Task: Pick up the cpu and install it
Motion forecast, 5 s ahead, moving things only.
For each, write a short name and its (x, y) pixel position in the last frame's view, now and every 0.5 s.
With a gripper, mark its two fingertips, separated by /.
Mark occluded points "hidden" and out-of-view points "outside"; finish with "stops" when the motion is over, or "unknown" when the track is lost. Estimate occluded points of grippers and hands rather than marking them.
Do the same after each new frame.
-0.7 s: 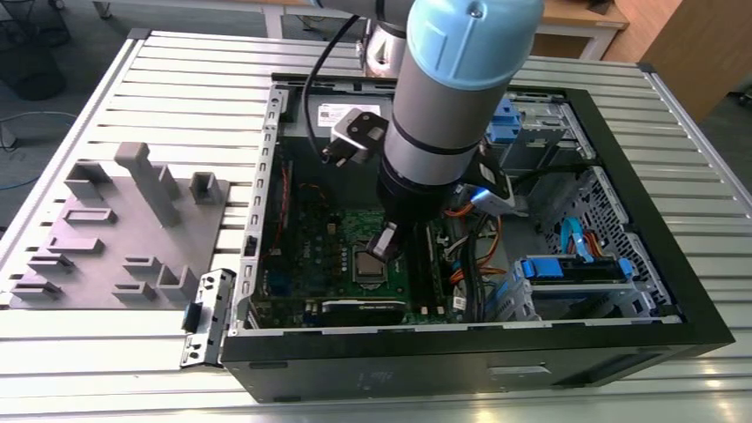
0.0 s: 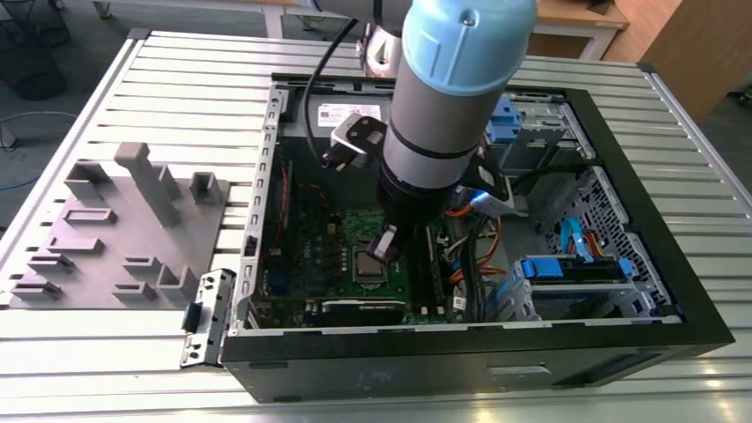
gripper: (399, 257)/(399, 257) (401, 259)/(400, 259) (400, 261)/(399, 261) (399, 264)/(399, 265) (399, 268)/(398, 269) (398, 273)/(398, 273) stops

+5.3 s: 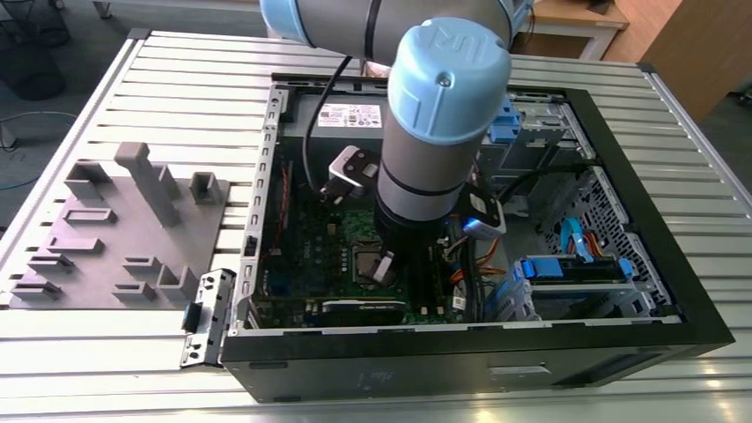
gripper: (400, 276)/(400, 276) (400, 275)/(400, 276) (400, 275)/(400, 276) (401, 275)/(400, 275) (402, 270)/(402, 270) (403, 263)/(403, 263) (404, 259)/(404, 259) (401, 259)/(401, 259) (391, 259)/(391, 259) (389, 258)/(388, 258) (390, 250)/(390, 250)

